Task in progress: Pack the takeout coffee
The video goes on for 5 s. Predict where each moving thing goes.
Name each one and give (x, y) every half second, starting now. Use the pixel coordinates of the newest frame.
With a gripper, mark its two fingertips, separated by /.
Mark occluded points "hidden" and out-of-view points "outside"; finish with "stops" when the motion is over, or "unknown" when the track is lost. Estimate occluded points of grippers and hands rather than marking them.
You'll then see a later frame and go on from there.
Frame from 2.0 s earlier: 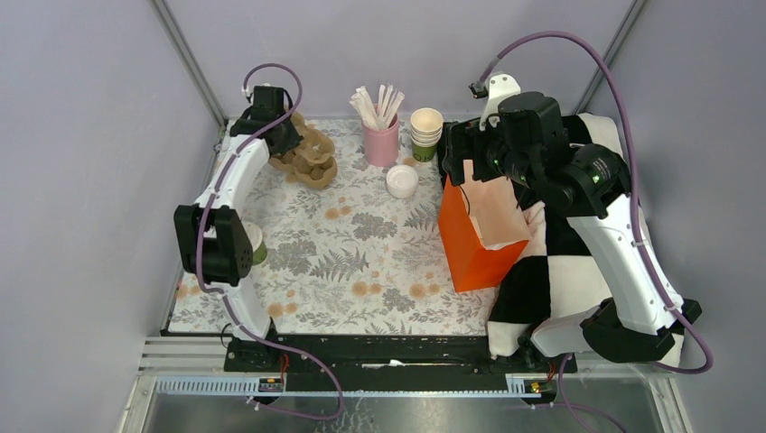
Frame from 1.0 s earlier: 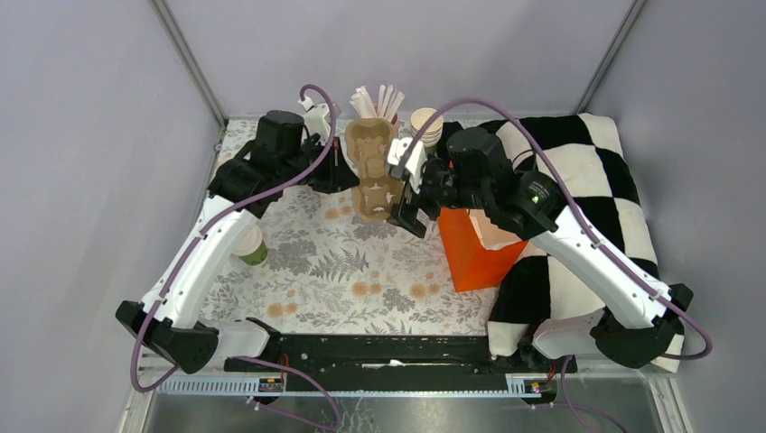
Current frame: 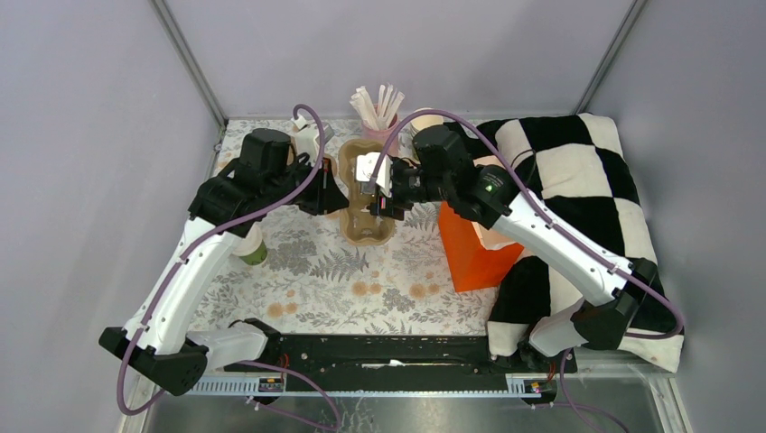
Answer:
brown cardboard cup carrier: (365, 193) (366, 196) (366, 197) (381, 196) (457, 187) (532, 177) (494, 190) (452, 204) (409, 218) (418, 203) (413, 194)
orange paper bag: (481, 230) (481, 230) (481, 230) (481, 230) (481, 230) (481, 230) (446, 233) (409, 236) (372, 239) (383, 246) (388, 250)
robot's left gripper: (349, 202)/(349, 202) (349, 204)/(349, 204) (348, 205)/(349, 205) (319, 177)/(350, 183) (368, 173)/(393, 166) (452, 190)/(477, 187) (453, 183)/(453, 183) (396, 189)/(396, 189) (384, 193)/(384, 193) (396, 201)/(396, 201) (384, 196)/(384, 196)
robot's right gripper: (367, 207)/(368, 179) (364, 208)/(364, 184) (365, 205)/(365, 187) (369, 199)/(370, 181) (456, 172)/(467, 149) (522, 185)/(539, 164) (505, 204)/(517, 184) (446, 211)/(453, 193) (405, 222)/(409, 204) (429, 199)/(437, 181) (418, 199)/(427, 184)

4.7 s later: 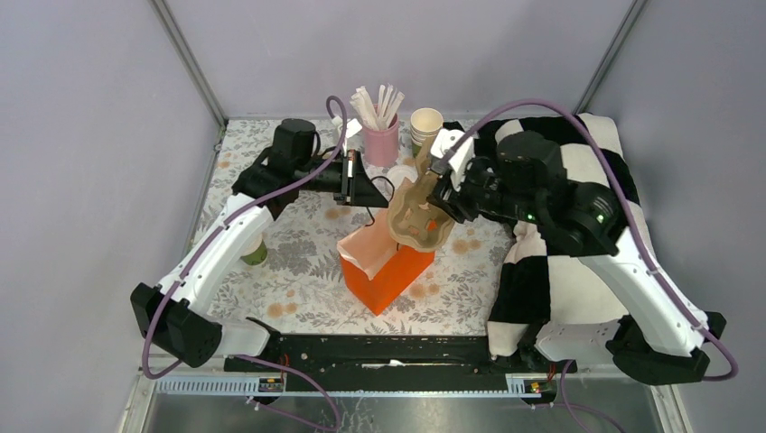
brown cardboard cup carrier: (426, 197) (401, 190) (401, 182) (404, 199) (396, 212) (386, 222) (389, 219) (391, 220) (397, 222) (392, 222) (386, 231)
robot's left gripper: (389, 203)/(389, 203) (382, 192)/(382, 192) (381, 188)/(381, 188) (376, 188)/(376, 188) (373, 187)/(373, 187) (372, 190)/(372, 190) stops
robot's right gripper: (428, 197)/(436, 180) (404, 191)/(414, 176) (402, 192)/(413, 178) (396, 205)/(405, 190) (393, 216)/(402, 202) (384, 226)/(391, 211) (385, 212)/(395, 198) (388, 222)/(397, 209) (396, 226)/(406, 212) (390, 228)/(398, 213) (381, 238)/(389, 221)

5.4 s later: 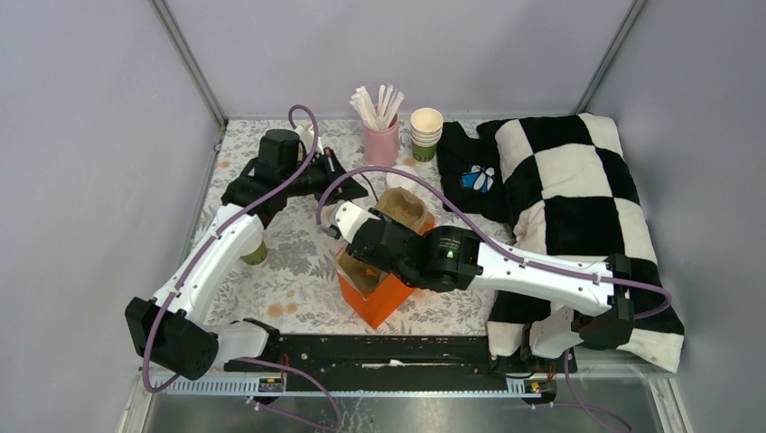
brown cardboard cup carrier: (382, 240) (381, 245) (382, 245) (384, 244) (384, 260) (389, 261) (389, 261) (391, 260) (404, 252) (417, 244) (418, 244)
orange paper bag: (384, 260) (382, 261) (383, 259) (384, 257) (387, 256) (387, 255) (388, 254) (390, 252) (404, 244) (418, 236) (419, 236)
robot's left gripper: (367, 191)/(367, 191) (368, 189)/(368, 189) (369, 185)/(369, 185) (369, 185)/(369, 185) (369, 185)/(369, 185) (370, 186)/(370, 186) (364, 180)/(371, 176) (325, 180)/(352, 172) (268, 206)/(302, 189) (203, 241)/(231, 214) (222, 240)/(253, 221)
robot's right gripper: (377, 246)/(386, 229) (377, 250)/(386, 235) (377, 252)/(387, 236) (379, 252)/(389, 236) (376, 258)/(393, 232) (374, 215)/(408, 183) (414, 194)/(450, 174) (416, 214)/(433, 204) (455, 197)/(457, 196) (444, 200)/(472, 186) (441, 202)/(472, 186)

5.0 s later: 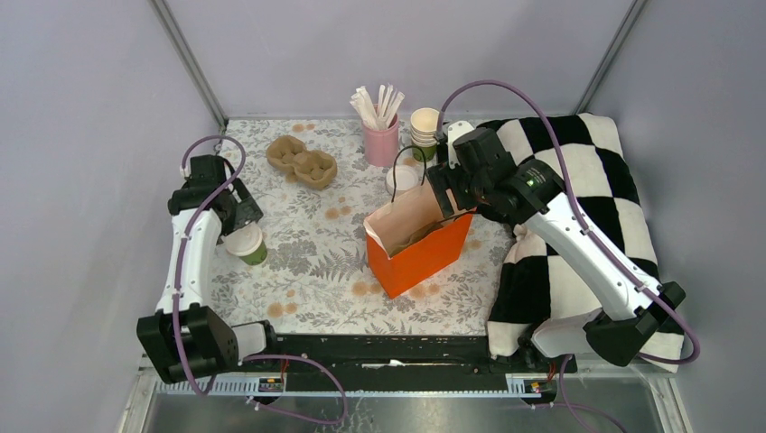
green coffee cup with white lid: (248, 244) (248, 244) (248, 244) (248, 244) (248, 244) (248, 244) (249, 246) (250, 246) (257, 234) (263, 221) (285, 200)
robot's left gripper: (222, 240)/(254, 221) (226, 241)/(257, 226) (223, 242)/(255, 227) (225, 242)/(256, 228) (225, 243)/(257, 228) (227, 243)/(256, 229) (228, 243)/(256, 229) (230, 243)/(256, 230) (233, 243)/(259, 229) (240, 225)/(265, 212) (249, 177)/(276, 165)
robot's right gripper: (441, 202)/(472, 186) (442, 204)/(473, 188) (441, 204)/(471, 188) (440, 205)/(470, 189) (440, 205)/(470, 189) (439, 206)/(468, 189) (439, 206)/(468, 189) (439, 206)/(468, 189) (439, 206)/(468, 189) (439, 197)/(470, 182) (457, 178)/(487, 169)

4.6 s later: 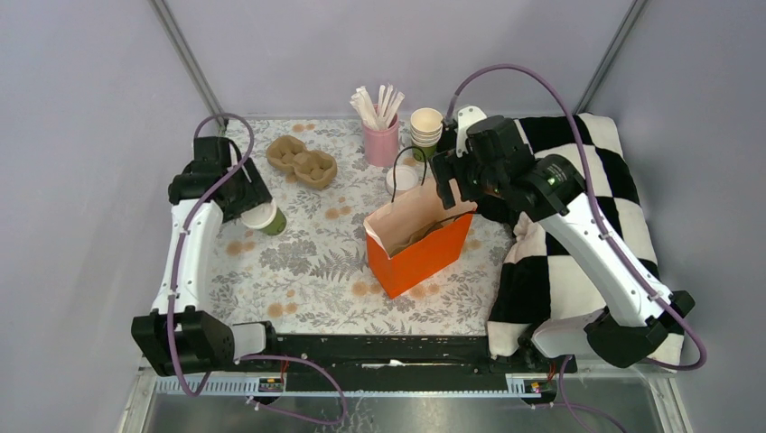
orange paper bag: (419, 236) (419, 236) (419, 236) (419, 236) (419, 236) (419, 236) (419, 236) (416, 233) (409, 227) stops
green coffee cup with white lid: (264, 218) (292, 193) (318, 172) (345, 179) (380, 183) (405, 193) (419, 210) (414, 203) (415, 216) (406, 228) hidden
robot's left gripper: (243, 213)/(268, 200) (252, 168)/(278, 158) (286, 165)/(311, 166) (310, 169)/(332, 177) (343, 166)/(359, 181) (375, 174)/(393, 190) (391, 188)/(411, 206) (386, 182)/(409, 201) (390, 197)/(412, 217) (384, 212)/(407, 232) (382, 218)/(406, 236)
robot's right gripper: (440, 191)/(473, 175) (452, 185)/(479, 176) (451, 191)/(467, 184) (456, 186)/(461, 184) (452, 175)/(453, 174) (447, 173)/(457, 168) (450, 183)/(450, 183) (446, 181)/(446, 181) (430, 173)/(430, 173) stops

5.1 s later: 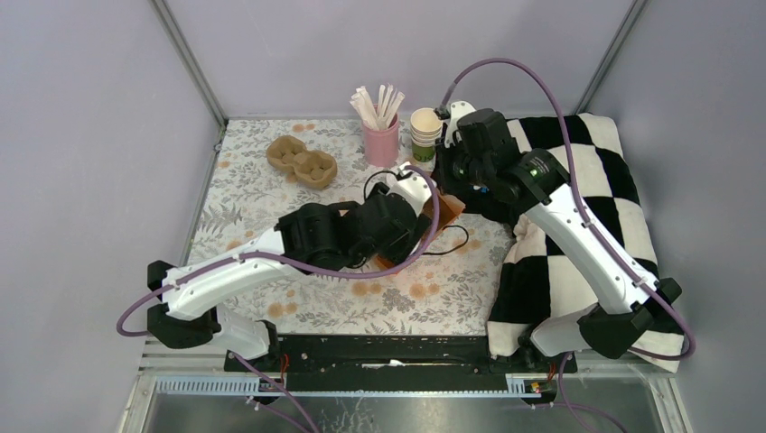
robot's left gripper: (385, 221)/(409, 239) (389, 222)/(413, 240) (394, 223)/(416, 241) (399, 225)/(420, 243) (401, 227)/(422, 246) (401, 229)/(420, 248) (398, 229)/(416, 249) (387, 226)/(404, 246) (388, 222)/(404, 242) (377, 216)/(393, 235) (375, 217)/(390, 238)
robot's right gripper: (431, 180)/(431, 180) (430, 172)/(430, 172) (444, 191)/(444, 191) (443, 196)/(454, 190) (445, 191)/(456, 186) (449, 193)/(449, 193) (445, 186)/(445, 186) (440, 183)/(440, 183) (437, 191)/(437, 191) (434, 193)/(434, 193) (429, 196)/(429, 196)

